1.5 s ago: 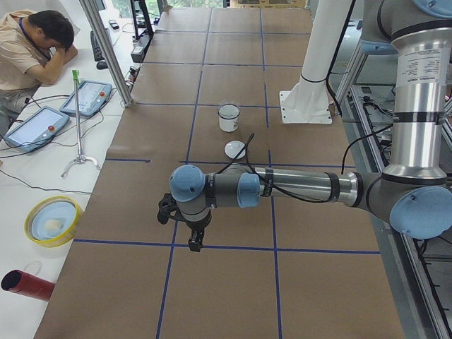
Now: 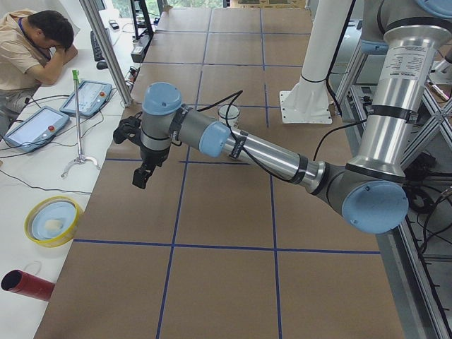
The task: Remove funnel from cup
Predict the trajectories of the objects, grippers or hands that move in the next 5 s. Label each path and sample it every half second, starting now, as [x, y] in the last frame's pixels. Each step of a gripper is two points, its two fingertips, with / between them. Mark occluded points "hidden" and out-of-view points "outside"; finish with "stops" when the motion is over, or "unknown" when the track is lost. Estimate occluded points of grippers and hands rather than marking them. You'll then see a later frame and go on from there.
clear funnel: [229, 110] [229, 110] [229, 110] [229, 110] [229, 110] [229, 110] [230, 110] [230, 109] [220, 92] [206, 81] [179, 94]
black robot gripper: [138, 188]/[142, 183] [162, 158]/[165, 154] [187, 129]/[188, 125] [210, 102]/[211, 99] [227, 104]/[228, 101] [228, 103]/[230, 101] [229, 102]/[230, 99] [229, 100]/[231, 98] [216, 83]/[218, 81] [199, 73]/[202, 72] [172, 85]/[175, 84]

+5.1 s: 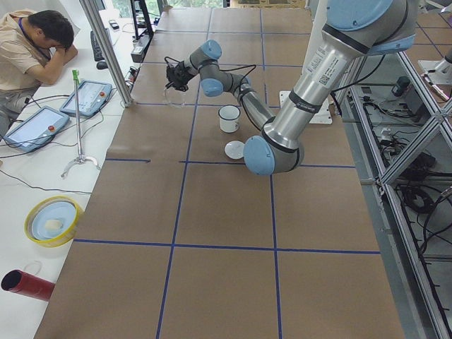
clear funnel: [174, 97] [170, 114] [166, 131] [165, 137] stops
black robot gripper: [166, 88]/[169, 87] [162, 105]/[165, 104] [159, 123]/[161, 121] [163, 128]/[167, 127] [172, 126]/[178, 128] [185, 127]/[190, 126] [198, 130]/[201, 126] [210, 137]/[212, 133] [222, 145]/[224, 141] [232, 151]/[232, 146] [232, 151]/[232, 147]

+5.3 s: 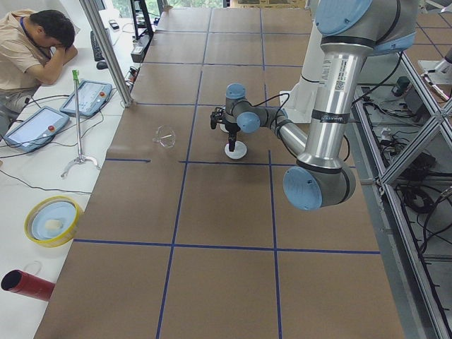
round white lid: [235, 149] [235, 148] [235, 148] [235, 146] [233, 132] [230, 118] [228, 109] stops
black robot gripper: [232, 151]/[232, 148] [232, 149]/[233, 146] [233, 148]/[233, 145] [233, 145]/[234, 143] [230, 131]/[231, 129] [228, 117]/[228, 114] [226, 108]/[227, 106] stops

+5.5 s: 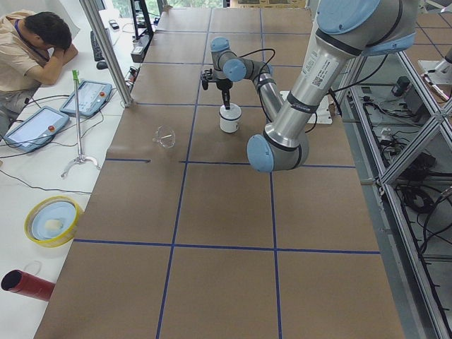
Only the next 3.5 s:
black robot gripper: [227, 109]/[228, 107] [226, 111]/[227, 107] [208, 143]/[210, 138] [187, 180]/[189, 175] [184, 222]/[187, 217] [198, 267]/[202, 262] [196, 266]/[199, 261] [193, 265]/[195, 260]

